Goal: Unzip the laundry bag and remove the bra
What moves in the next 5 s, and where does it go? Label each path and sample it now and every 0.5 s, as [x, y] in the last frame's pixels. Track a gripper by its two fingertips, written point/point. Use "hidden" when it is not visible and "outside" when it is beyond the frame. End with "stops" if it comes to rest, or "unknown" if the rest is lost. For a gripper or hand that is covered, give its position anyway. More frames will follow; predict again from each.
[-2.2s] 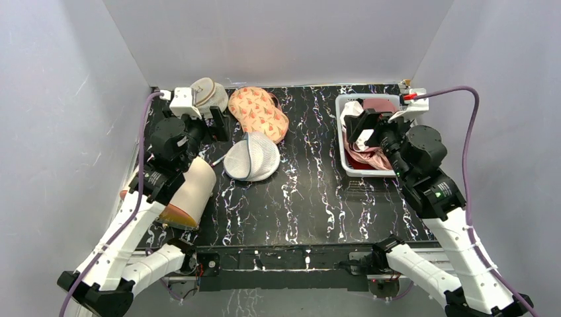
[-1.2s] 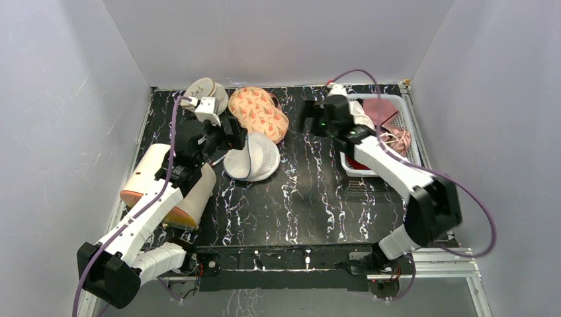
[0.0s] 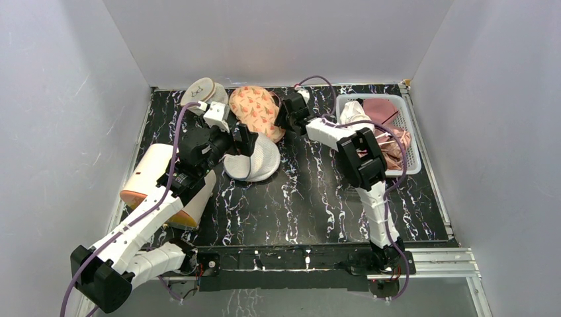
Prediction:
orange patterned laundry bag: [257, 113] [260, 113] [260, 113] [265, 113] [281, 118] [300, 136] [309, 165] [293, 197] [270, 207] [269, 198] [266, 188]
white mesh bag with grey trim: [252, 158] [252, 158] [252, 158] [252, 158] [252, 158] [252, 158] [249, 152] [243, 139] [240, 133] stops
robot's left gripper: [231, 126]/[256, 132] [231, 126]/[256, 133] [233, 129]/[258, 136] [236, 130]/[260, 137] [237, 131]/[261, 138] [249, 140]/[271, 144] [258, 175]/[277, 171] [248, 148]/[268, 144] [248, 169]/[266, 172] [271, 185]/[286, 202] [288, 204]/[295, 220]
robot's right gripper: [277, 120]/[284, 122] [298, 100]/[308, 104] [281, 122]/[297, 127] [280, 125]/[283, 126] [310, 116]/[310, 116] [320, 140]/[320, 140] [332, 166]/[333, 166] [321, 197]/[322, 197] [296, 183]/[300, 183] [308, 159]/[331, 158] [340, 148]/[367, 148]

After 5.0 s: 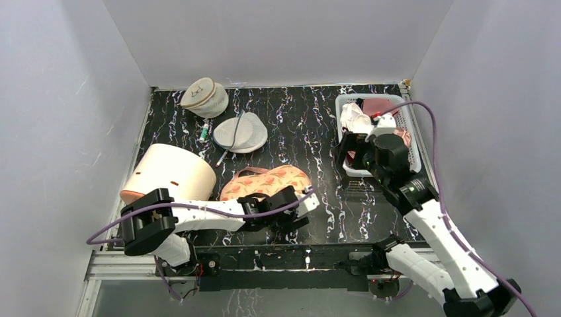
robot's left gripper: [286, 203]/[294, 221] [289, 195]/[296, 209] [294, 180]/[305, 200] [294, 183]/[299, 191] [294, 178]/[294, 179] stops
robot's right gripper: [334, 149]/[360, 149] [355, 148]/[382, 150] [354, 151]/[382, 153] [369, 148]/[397, 152] [346, 151]/[373, 153] [308, 183]/[317, 180] [308, 190]/[312, 186] [304, 189]/[308, 185] [300, 188]/[303, 185] [299, 187]/[302, 184] [300, 184]/[300, 183]

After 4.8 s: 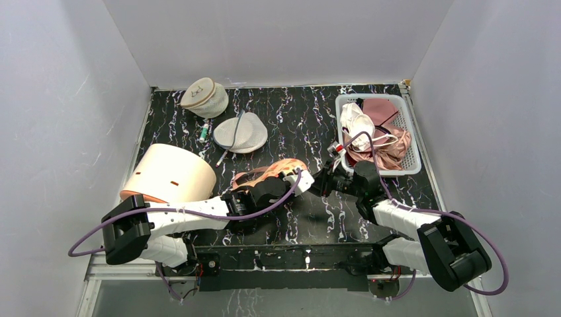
robot's left gripper: [293, 182]/[293, 182] [295, 181]/[295, 181] [295, 183]/[295, 183] [295, 188]/[304, 200] [301, 185]/[315, 190] [307, 188]/[309, 189] [299, 193]/[299, 193] [294, 198]/[294, 198] [293, 202]/[293, 202] [278, 204]/[289, 213] [294, 195]/[305, 203]
robot's right gripper: [300, 184]/[300, 183] [303, 180]/[303, 180] [310, 170]/[310, 170] [313, 175]/[313, 175] [314, 182]/[314, 182] [314, 184]/[314, 184] [311, 184]/[311, 184] [306, 177]/[306, 177] [314, 180]/[314, 180] [312, 190]/[312, 190] [308, 194]/[308, 194]

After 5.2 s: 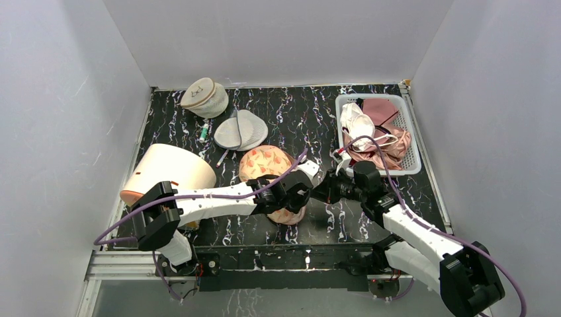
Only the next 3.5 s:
orange patterned laundry bag: [274, 184] [278, 186] [282, 181] [287, 180] [291, 184] [292, 184] [287, 182] [282, 180]
robot's left gripper: [296, 198]/[301, 201] [296, 200]/[296, 200] [290, 203]/[290, 203] [284, 205]/[289, 209] [296, 198]/[306, 206] [296, 203]/[297, 203] [283, 200]/[283, 200] [266, 202]/[267, 202]
robot's right gripper: [308, 193]/[308, 193] [312, 190]/[312, 190] [310, 180]/[310, 180] [312, 189]/[312, 189] [307, 195]/[307, 195] [308, 196]/[308, 196] [313, 185]/[313, 185] [319, 179]/[319, 179]

